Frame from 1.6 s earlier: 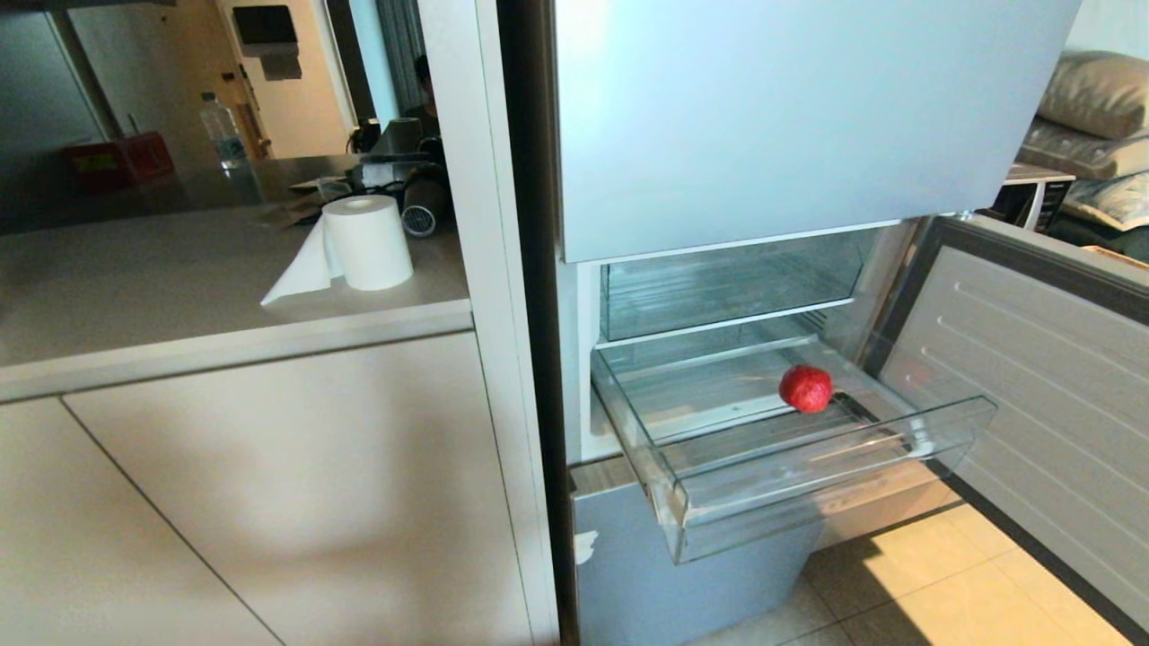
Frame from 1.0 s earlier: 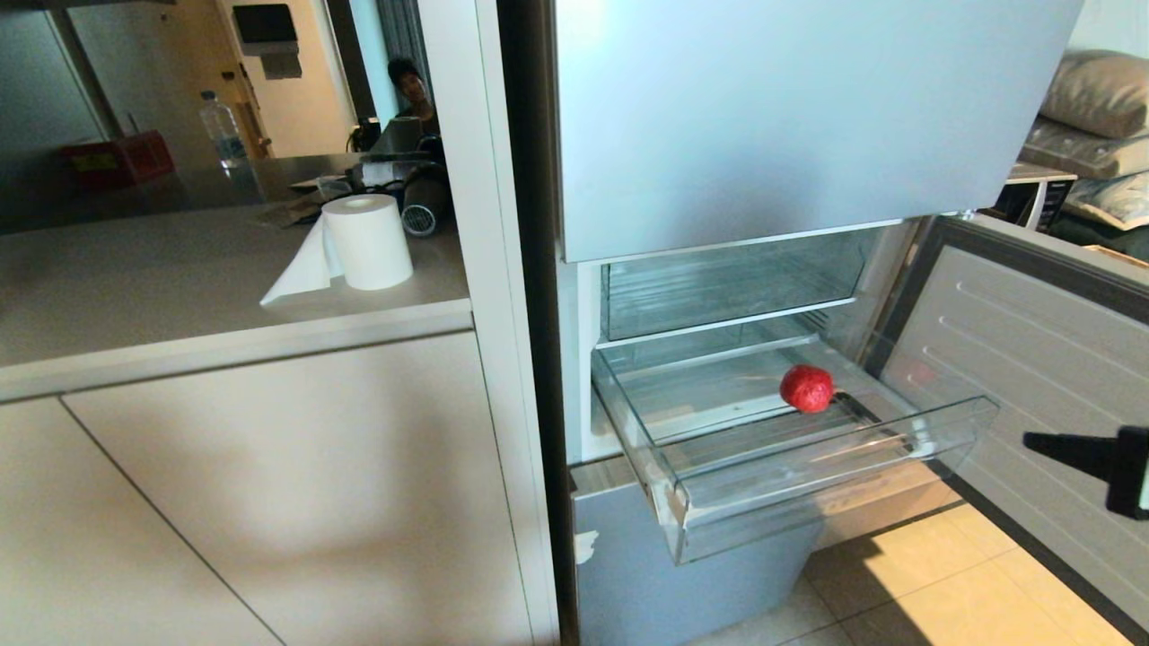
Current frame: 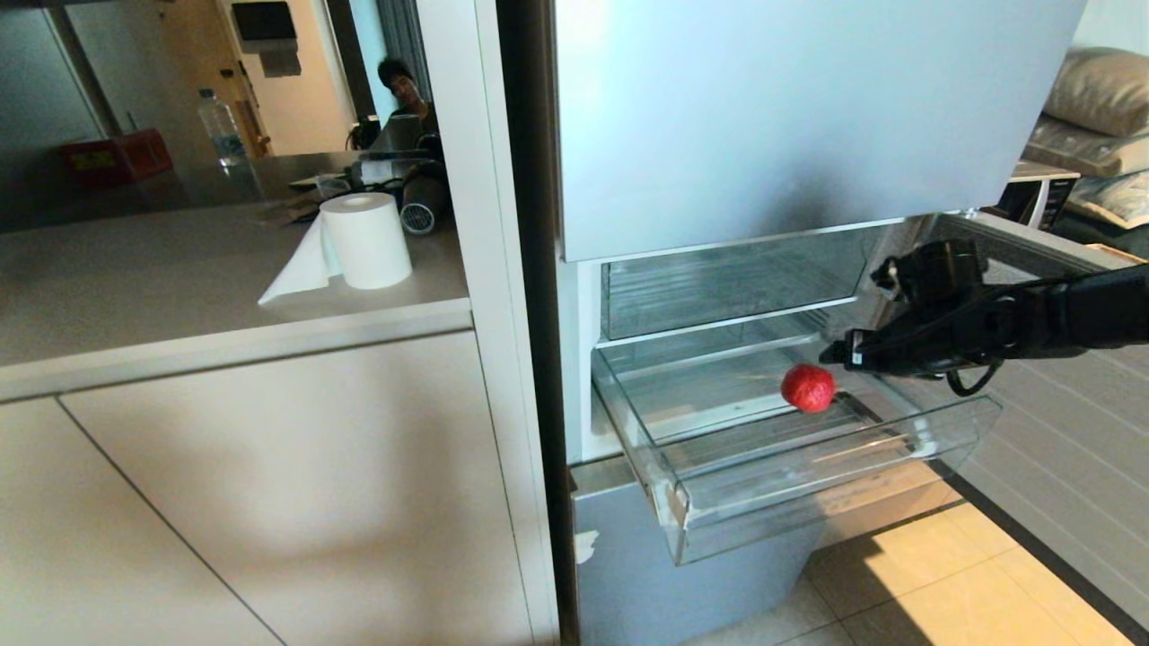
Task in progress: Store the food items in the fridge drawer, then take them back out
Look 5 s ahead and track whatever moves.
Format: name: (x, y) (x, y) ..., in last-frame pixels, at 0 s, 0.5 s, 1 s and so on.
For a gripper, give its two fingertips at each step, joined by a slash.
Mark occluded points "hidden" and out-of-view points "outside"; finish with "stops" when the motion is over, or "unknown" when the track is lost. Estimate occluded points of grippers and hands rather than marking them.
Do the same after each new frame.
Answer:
red apple: (806, 388) (806, 388) (806, 388) (806, 388) (806, 388) (806, 388) (806, 388) (808, 386) (831, 358) (855, 331) (934, 332)
robot's right gripper: (812, 354)/(875, 362) (787, 365)/(850, 369) (778, 363)/(840, 367) (783, 366)/(844, 371) (782, 372)/(839, 373) (778, 380)/(834, 378) (776, 388)/(831, 387) (784, 387)/(822, 387) (792, 373)/(824, 373) (814, 347)/(849, 346) (883, 311)/(927, 309)

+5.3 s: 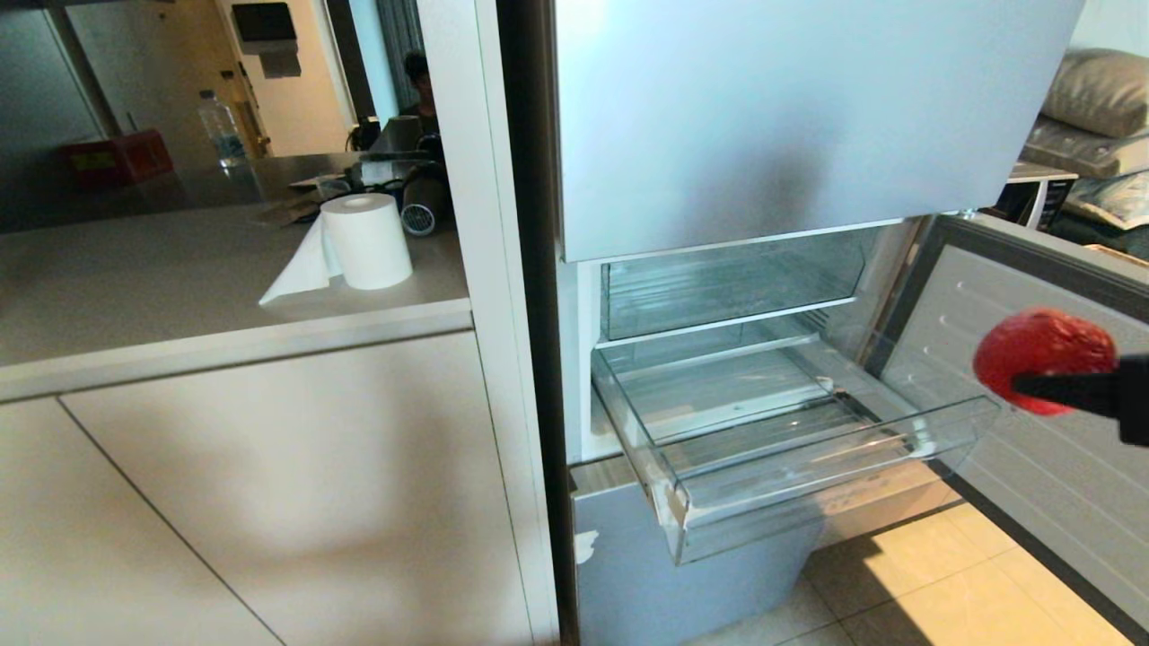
red apple: (1043, 361) hidden hidden (1143, 641) (1142, 641) hidden hidden hidden hidden hidden (1118, 455)
clear plastic fridge drawer: (772, 432) (772, 432) (772, 432) (740, 429) (628, 419) (514, 420) stops
robot's right gripper: (1008, 373)/(1067, 367) outside outside outside outside outside outside outside outside (1136, 442)/outside (1082, 446)/(1127, 469)

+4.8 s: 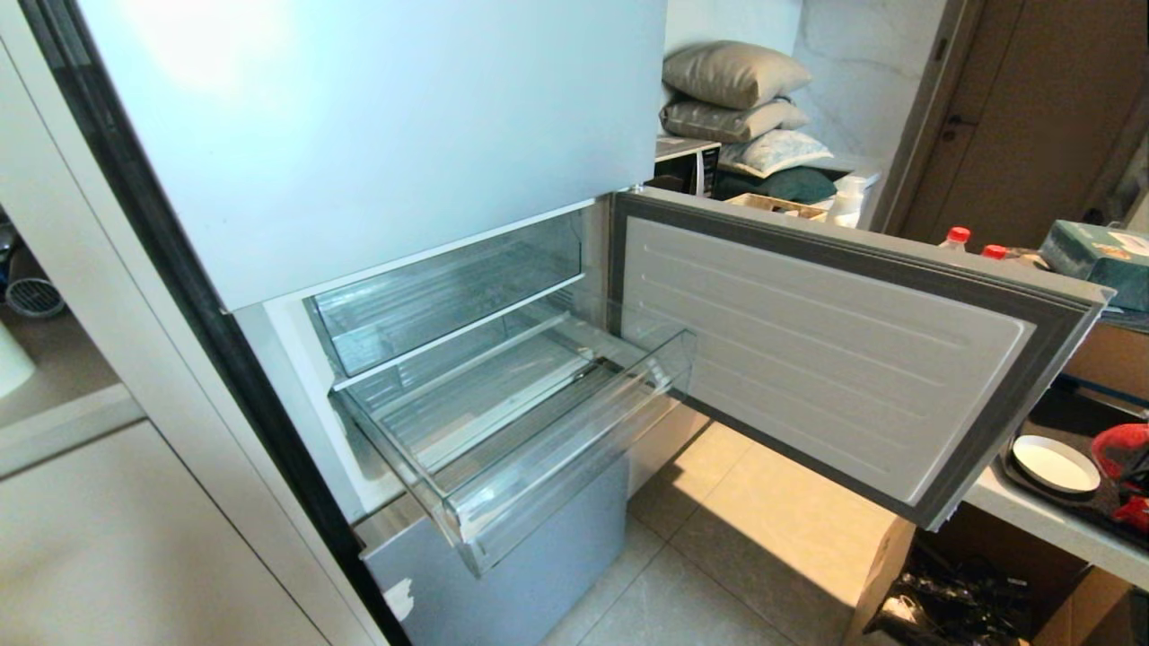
red apple: (1127, 454) (1104, 456) (1083, 457) (1075, 452) (1066, 454) (1058, 451) stops
robot's right gripper: (1102, 445)/outside (1060, 448)/(1103, 470) (1053, 446)/(1094, 468) (1044, 443)/(1085, 464) (1031, 445)/(1085, 472) (1032, 437)/(1100, 472) (1128, 413)/outside outside outside outside outside

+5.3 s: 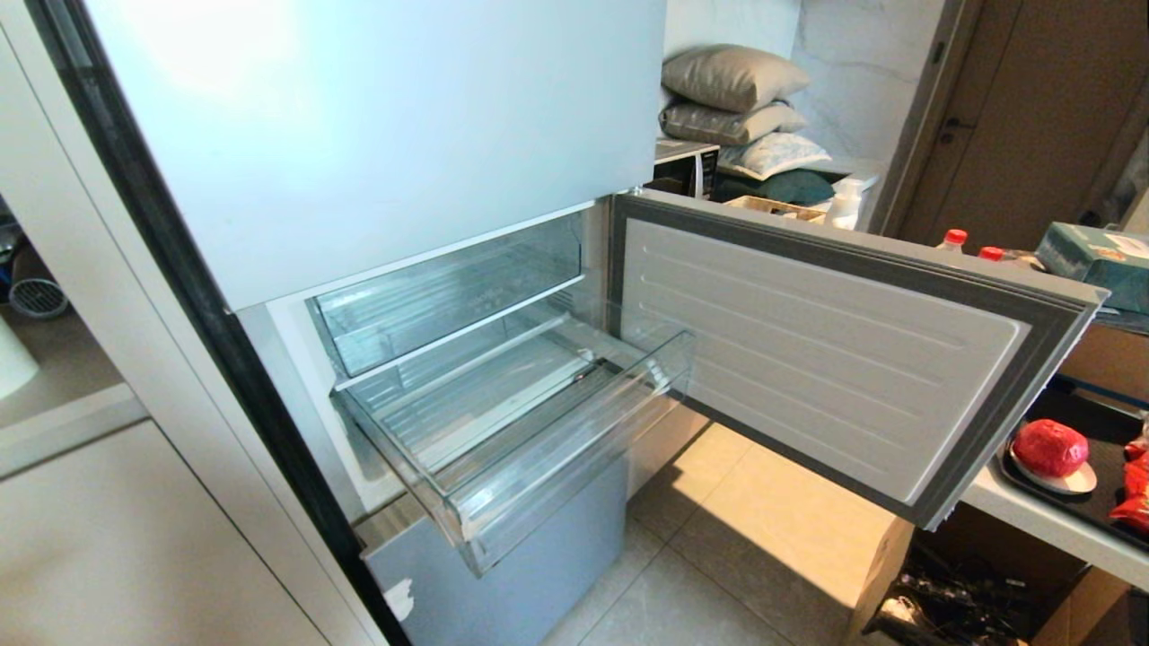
clear plastic fridge drawer: (513, 418) (517, 420) (648, 420) (657, 421) (666, 421) (668, 422) (651, 391) (641, 376) (633, 368) (625, 359) (625, 359)
robot's right gripper: outside outside outside outside (886, 544)/(888, 544) (732, 468)/(733, 467) (683, 407)/(684, 407) (697, 401)/(698, 401) (857, 435)/(859, 435) outside outside

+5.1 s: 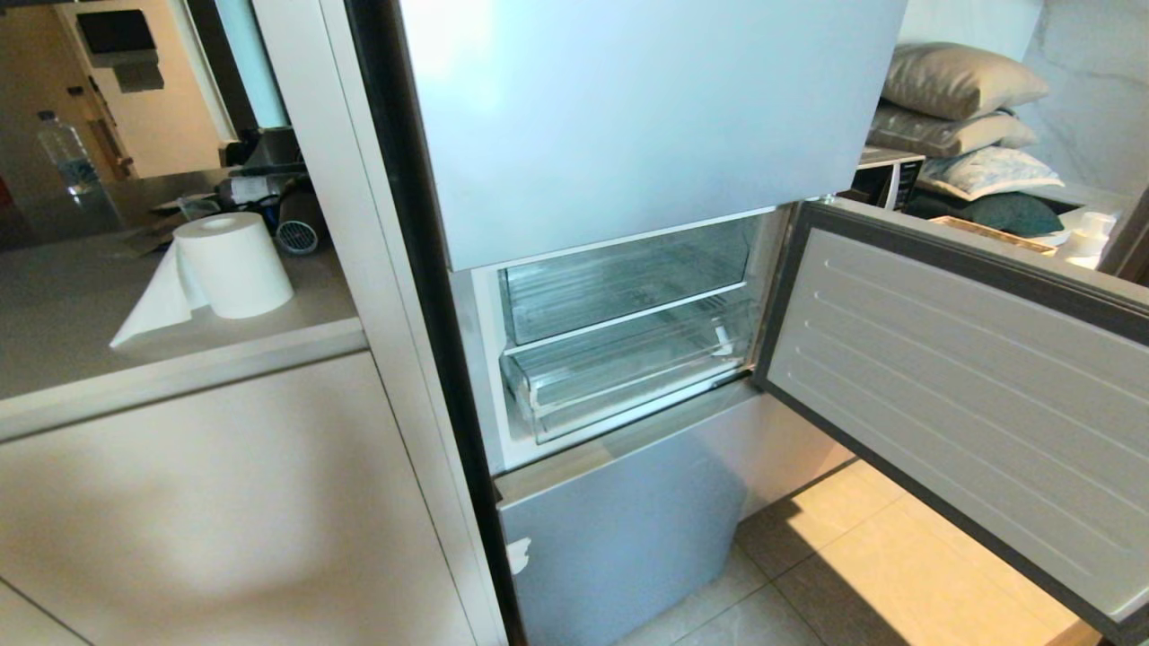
robot's left gripper: outside outside outside outside outside outside (161, 604)/(165, 607) (410, 502)/(413, 504) (518, 448)/(520, 449) (556, 451)/(558, 452) (570, 445)/(572, 446)

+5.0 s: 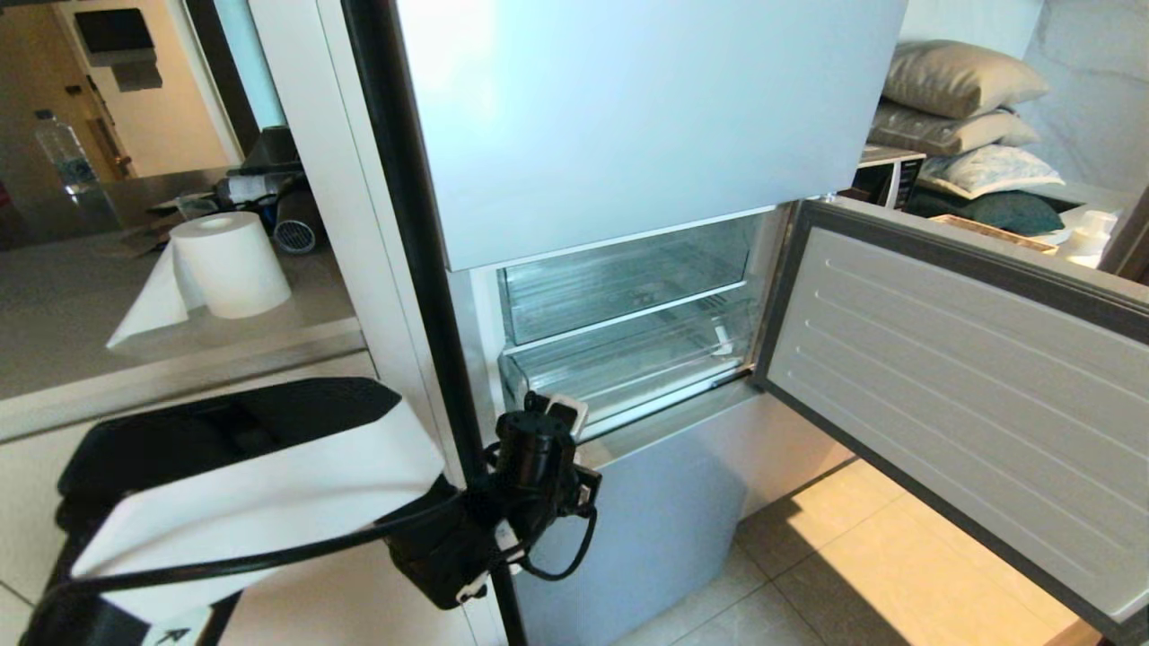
robot's left gripper: (570, 445)/(572, 446) (548, 401)/(551, 401) (527, 384)/(529, 385) (538, 394)/(540, 394) (501, 307)/(504, 308) (13, 239)/(19, 238) outside outside stops

